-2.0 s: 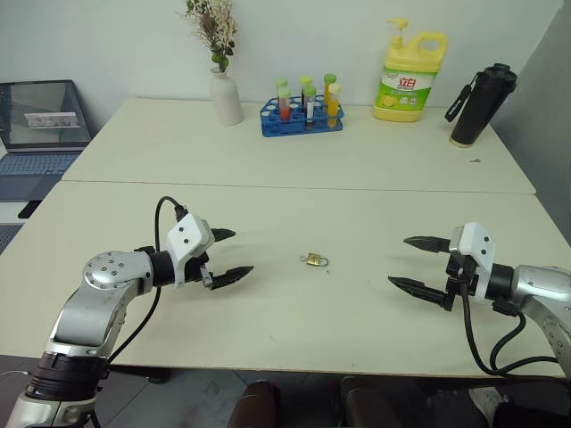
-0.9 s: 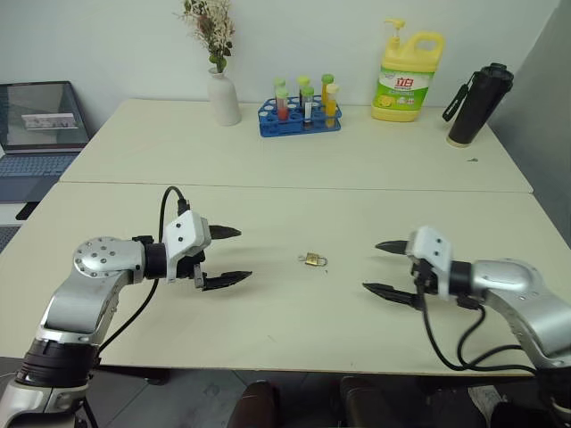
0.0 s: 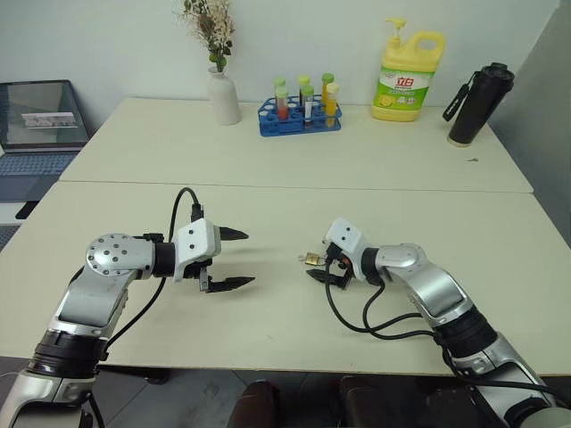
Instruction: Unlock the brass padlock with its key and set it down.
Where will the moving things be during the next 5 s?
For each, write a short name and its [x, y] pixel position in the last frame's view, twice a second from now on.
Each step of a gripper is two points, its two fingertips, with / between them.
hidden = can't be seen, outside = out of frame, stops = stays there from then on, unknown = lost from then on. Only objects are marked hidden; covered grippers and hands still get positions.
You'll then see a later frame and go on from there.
brass padlock: [315, 259] [314, 258] [336, 251] [366, 235] [359, 226] [354, 225] [351, 227] stops
small silver key: [302, 258] [302, 257] [325, 249] [352, 233] [346, 224] [342, 223] [338, 225] stops
left gripper: [249, 236]/[255, 277] [252, 237]/[259, 278] [256, 235]/[266, 274] [291, 216]/[303, 251] [315, 211]/[329, 243] [331, 209]/[342, 235] [333, 213]/[343, 236] [336, 214]/[344, 233] [338, 217]/[343, 231] [338, 215]/[343, 233] [340, 219]/[342, 229]
right gripper: [323, 243]/[306, 271] [313, 251]/[305, 264] [335, 245]/[327, 256] [361, 226]/[359, 240] [357, 217]/[354, 232] [352, 216]/[350, 231] [348, 218]/[346, 234] stops

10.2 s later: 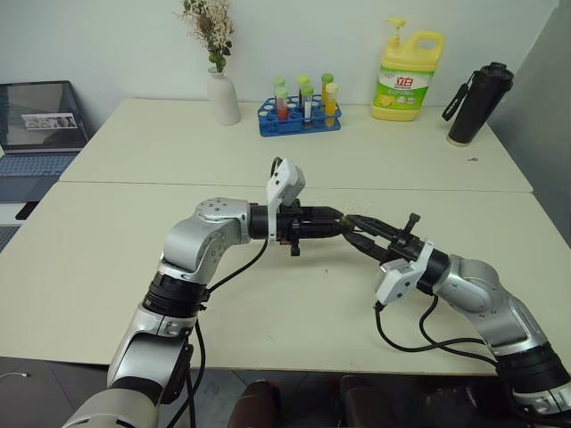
brass padlock: [348, 225] [348, 224] [343, 219] [339, 216] [341, 223] [340, 228] [341, 230] [342, 230] [339, 231] [336, 234] [338, 236]
small silver key: [335, 223] [335, 223] [328, 218] [323, 215] [325, 221] [325, 225] [326, 227] [327, 227] [324, 228] stops
left gripper: [344, 215]/[348, 227] [346, 219]/[348, 226] [339, 215]/[340, 222] [333, 213]/[335, 219] [335, 218]/[338, 225] [333, 222]/[337, 229] [335, 223]/[339, 231] [335, 223]/[339, 232] [332, 224]/[336, 233] stops
right gripper: [346, 216]/[343, 234] [346, 215]/[344, 233] [360, 220]/[354, 237] [362, 222]/[356, 234] [347, 219]/[346, 223] [351, 222]/[351, 225] [353, 228]/[353, 231] [354, 233]/[354, 235] [356, 230]/[356, 233] [355, 229]/[355, 231] [349, 237]/[349, 239]

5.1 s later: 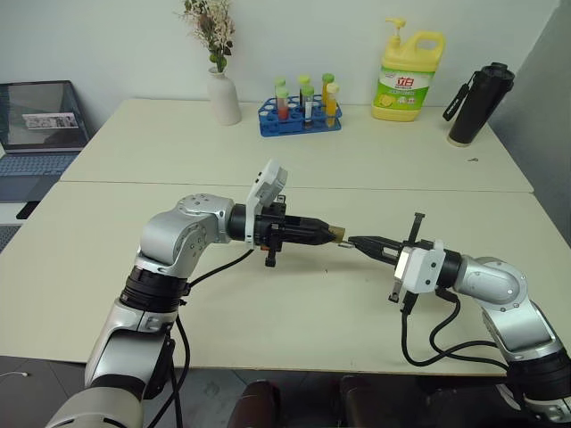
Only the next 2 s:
brass padlock: [338, 236] [339, 236] [332, 247] [337, 261] [335, 259]
small silver key: [323, 232] [324, 231] [317, 243] [322, 258] [320, 259]
left gripper: [332, 228]/[335, 236] [333, 228]/[336, 236] [326, 240]/[329, 247] [333, 256]/[335, 261] [328, 249]/[341, 265]
right gripper: [348, 238]/[348, 241] [349, 240]/[349, 243] [363, 247]/[359, 266] [362, 257]/[356, 299] [363, 261]/[356, 307]

